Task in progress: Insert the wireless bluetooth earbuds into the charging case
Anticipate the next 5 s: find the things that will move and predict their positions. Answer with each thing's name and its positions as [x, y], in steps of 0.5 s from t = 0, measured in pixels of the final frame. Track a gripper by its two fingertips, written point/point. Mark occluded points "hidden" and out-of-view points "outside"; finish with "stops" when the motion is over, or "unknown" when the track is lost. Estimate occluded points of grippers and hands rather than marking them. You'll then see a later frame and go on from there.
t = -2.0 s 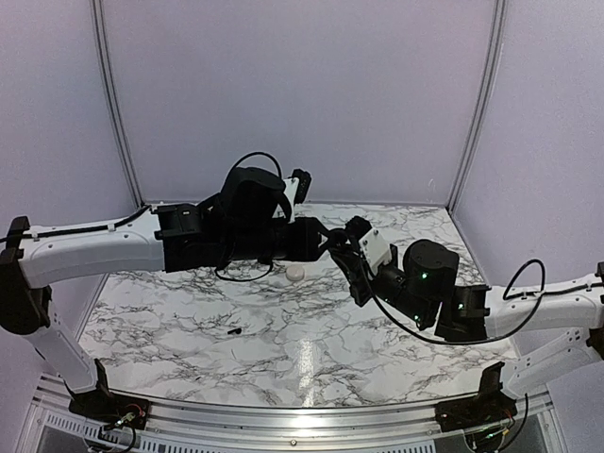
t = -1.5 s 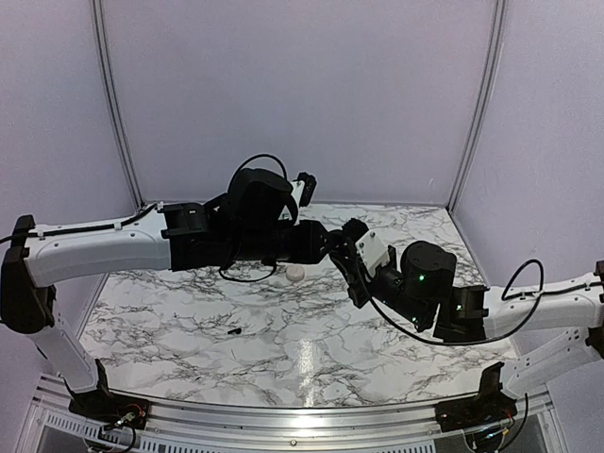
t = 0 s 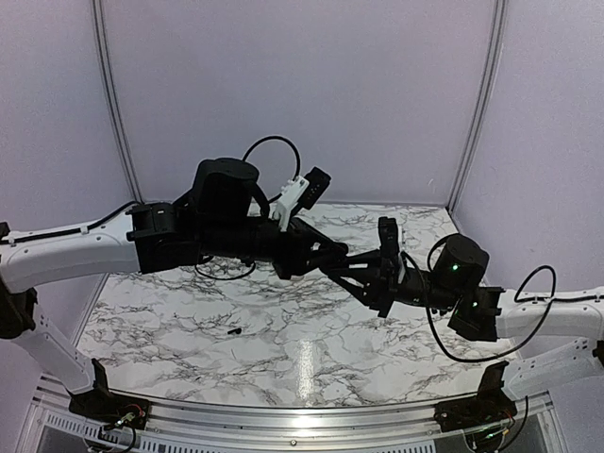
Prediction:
black charging case: [333, 257] [332, 264] [328, 270] [326, 275] [322, 270] [328, 266] [333, 267] [337, 266] [339, 262] [341, 258] [342, 254]
robot's left gripper: [337, 250]/[342, 254] [339, 257]/[345, 270] [334, 247]/[344, 270] [313, 230]/[328, 254] [297, 248]/[305, 269] [251, 259]/[265, 266] [223, 305]/[234, 317] [232, 321]/[241, 336] [233, 324]/[239, 337] [235, 328]/[239, 336] [239, 315]/[241, 319]
robot's right gripper: [330, 273]/[332, 265] [332, 285]/[331, 276] [327, 288]/[325, 280] [328, 293]/[326, 284] [322, 287]/[323, 278] [332, 275]/[334, 267] [337, 281]/[340, 273] stops

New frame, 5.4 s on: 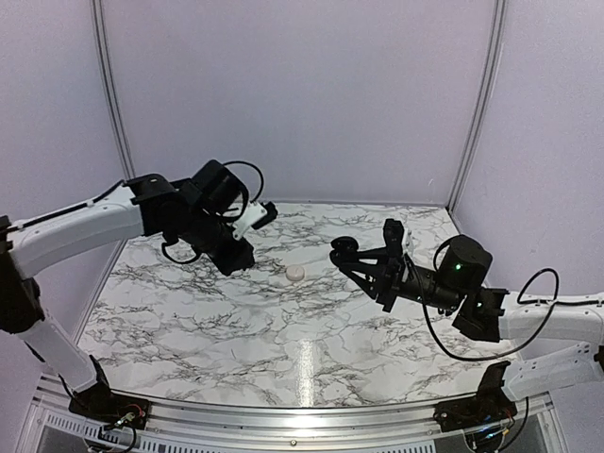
black charging case: [343, 251] [335, 247] [331, 242] [329, 242] [328, 237] [326, 237] [319, 240] [351, 227] [357, 233] [355, 243] [356, 246]
black earbud: hidden hidden [296, 230] [307, 235] [314, 237] [304, 261] [261, 335] [241, 359] [241, 360] [244, 360] hidden
robot's left gripper: [249, 263]/[252, 266] [253, 207]/[256, 208] [291, 221]/[294, 223] [304, 226]/[307, 229] [313, 227]/[315, 228] [315, 231]/[317, 232] [312, 222]/[312, 222] [243, 256]/[261, 261] [231, 348]/[243, 365] [243, 343]/[247, 360] [244, 353]/[245, 367]
robot's right gripper: [342, 266]/[345, 258] [328, 258]/[334, 249] [326, 255]/[332, 245] [323, 253]/[330, 244] [322, 250]/[329, 241] [320, 250]/[327, 242] [312, 252]/[319, 245] [346, 237]/[353, 231] [350, 254]/[355, 247] [350, 260]/[354, 253] [354, 258]/[358, 252]

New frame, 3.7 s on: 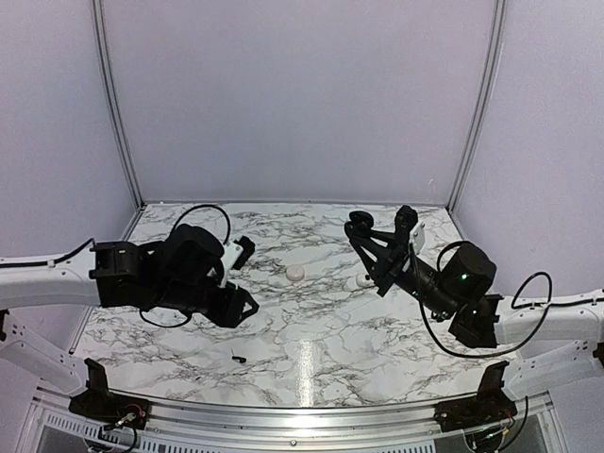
black charging case: [359, 226] [357, 236] [355, 246] [357, 245] [355, 247] [355, 241] [350, 233] [336, 235] [331, 228] stops
black earbud: [240, 360] [242, 360] [244, 360] hidden [243, 360] [244, 357] hidden hidden [317, 217] hidden hidden
robot's left gripper: [240, 299]/[257, 308] [230, 354]/[238, 371] [245, 345]/[248, 362] [242, 354]/[243, 366] [241, 356]/[241, 360] [246, 337]/[247, 341] [262, 237]/[266, 240] [279, 197]/[283, 199] [306, 205]/[310, 207] [316, 208]/[320, 210] [322, 215]/[325, 217]
robot's right gripper: [353, 238]/[359, 232] [350, 258]/[354, 251] [352, 259]/[356, 253] [354, 258]/[358, 252] [353, 260]/[356, 253] [353, 256]/[357, 250] [350, 241]/[355, 235] [331, 246]/[337, 239] [323, 243]/[330, 235] [322, 237]/[329, 230] [322, 238]/[329, 231]

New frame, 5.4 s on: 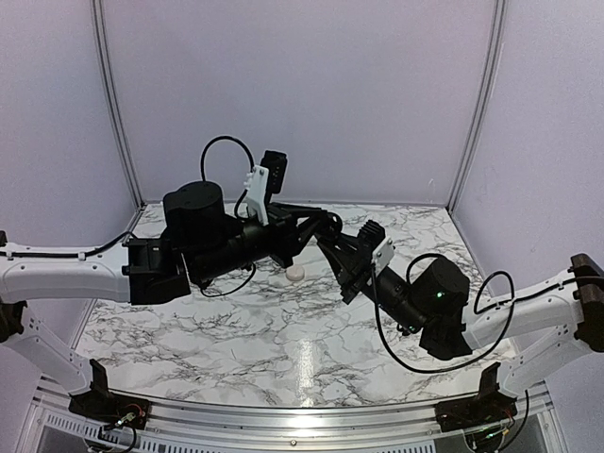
black charging case: [328, 226] [328, 227] [327, 229] [326, 230] [325, 232] [324, 233] [319, 240] [309, 255] [302, 272] [296, 283] [291, 290]
robot's left gripper: [321, 214]/[325, 216] [321, 217]/[325, 219] [319, 221]/[323, 222] [320, 226]/[324, 227] [316, 224]/[326, 227] [310, 222]/[325, 228] [271, 195]/[302, 209] [258, 234]/[285, 268] [244, 257]/[266, 298] [263, 275]/[280, 321] [279, 290]/[290, 340]
robot's right gripper: [320, 242]/[327, 234] [320, 242]/[328, 234] [319, 244]/[327, 236] [319, 244]/[327, 236] [317, 245]/[325, 237] [316, 246]/[324, 238] [314, 253]/[320, 245] [308, 270]/[311, 260] [303, 287]/[303, 277] [301, 295]/[299, 286] [294, 307]/[292, 299]

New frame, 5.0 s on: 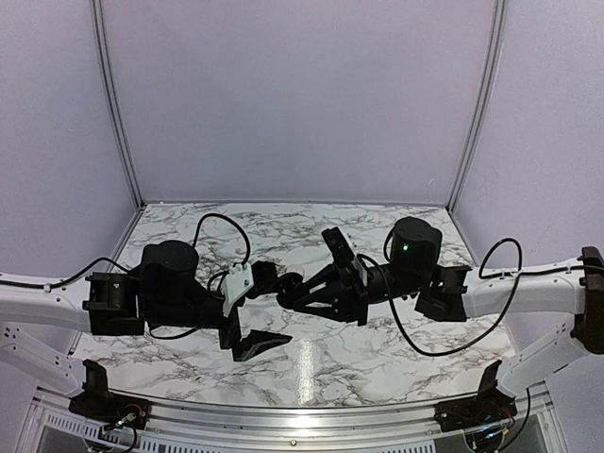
black charging case: [291, 290] [291, 298] [294, 298] [311, 275] [331, 281] [355, 290] [375, 298] stops
robot's left gripper: [278, 290]/[290, 340] [284, 284]/[293, 340] [294, 289]/[301, 342] [240, 240]/[267, 285] [225, 238]/[260, 260] [227, 242]/[262, 262] [223, 240]/[259, 258] [208, 233]/[245, 246] [201, 232]/[236, 240] [204, 235]/[238, 244] [204, 244]/[237, 255]
robot's right gripper: [294, 306]/[292, 298] [293, 311]/[290, 304] [293, 312]/[290, 305] [311, 284]/[312, 281] [334, 283]/[338, 283] [365, 299]/[369, 300] [373, 302]/[381, 304] [379, 285]/[394, 285] [328, 254]/[341, 246] [304, 277]/[317, 266] [291, 282]/[301, 269]

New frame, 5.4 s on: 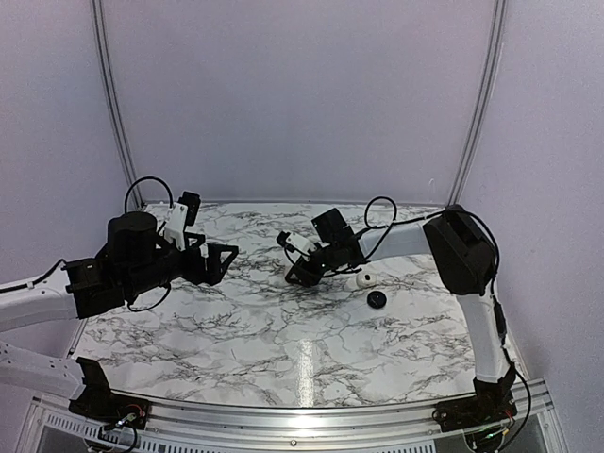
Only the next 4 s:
pale pink charging case: [293, 274] [304, 275] [308, 303] [302, 319] [301, 315] [286, 299] [266, 257] [261, 247] [259, 246]
robot's left gripper: [203, 239]/[236, 250] [227, 265]/[249, 294] [256, 298]/[263, 335] [280, 319]/[281, 348] [290, 324]/[291, 334] [281, 308]/[284, 318] [259, 255]/[263, 265] [254, 246]/[257, 256] [252, 248]/[255, 258]
robot's right gripper: [289, 281]/[298, 270] [296, 280]/[305, 273] [297, 315]/[303, 313] [289, 329]/[294, 328] [289, 332]/[294, 331] [290, 311]/[292, 304] [294, 264]/[292, 243] [275, 261]/[271, 241] [269, 257]/[267, 248]

